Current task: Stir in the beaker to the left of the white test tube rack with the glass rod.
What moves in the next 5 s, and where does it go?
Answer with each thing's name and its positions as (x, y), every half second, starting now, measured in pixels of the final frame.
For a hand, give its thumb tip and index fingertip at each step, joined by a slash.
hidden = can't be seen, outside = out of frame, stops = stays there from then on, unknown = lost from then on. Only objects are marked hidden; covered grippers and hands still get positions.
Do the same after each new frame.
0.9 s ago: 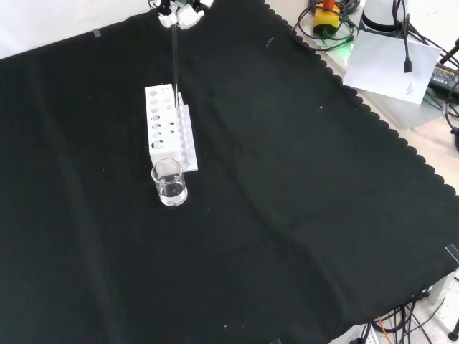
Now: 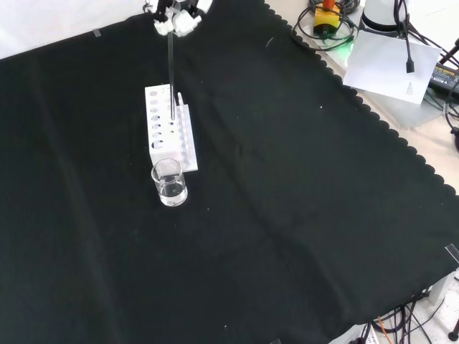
glass rod: (171, 67) (166, 88) (161, 111) (157, 129) (158, 140) (159, 150) (158, 152) (156, 144) (164, 150) (164, 156) (158, 147)
white five-fingered robot hand: (176, 27)/(165, 29) (171, 51)/(159, 53) (165, 75)/(153, 79) (160, 94)/(148, 98) (159, 106)/(148, 111) (159, 118)/(149, 124) (158, 120)/(147, 126) (155, 112)/(145, 118) (164, 118)/(154, 124) (165, 124)/(155, 131) (158, 114)/(148, 120)

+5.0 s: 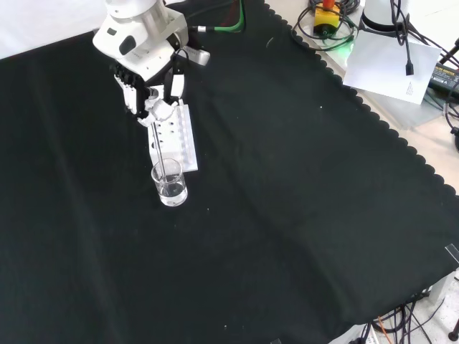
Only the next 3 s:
glass rod: (158, 147) (163, 152) (160, 154) (160, 145) (166, 138) (165, 142) (165, 144)
white five-fingered robot hand: (158, 114)/(148, 120) (164, 121)/(154, 127) (160, 123)/(150, 130) (160, 112)/(149, 118) (167, 103)/(156, 109) (166, 107)/(155, 114) (166, 110)/(155, 116)

